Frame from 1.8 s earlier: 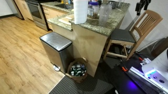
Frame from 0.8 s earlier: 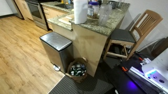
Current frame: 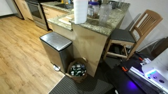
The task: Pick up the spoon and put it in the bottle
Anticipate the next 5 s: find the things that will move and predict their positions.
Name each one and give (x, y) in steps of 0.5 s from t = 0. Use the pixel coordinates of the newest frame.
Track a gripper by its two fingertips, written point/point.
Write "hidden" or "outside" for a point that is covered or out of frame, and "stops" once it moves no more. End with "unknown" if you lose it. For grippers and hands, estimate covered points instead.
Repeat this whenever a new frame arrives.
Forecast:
gripper: outside outside outside (121, 3)/(115, 3) (117, 6)/(112, 7) (112, 10)/(108, 10) (109, 12)/(105, 13) (107, 13)/(103, 15) (105, 15)/(102, 16) (103, 15)/(102, 16) (104, 15)/(104, 15)

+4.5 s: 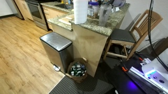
gripper: (103, 15)/(103, 16) (104, 15)/(104, 15) (105, 6)/(105, 6) outside outside outside outside outside outside (118, 3)/(118, 3) (118, 4)/(118, 4)

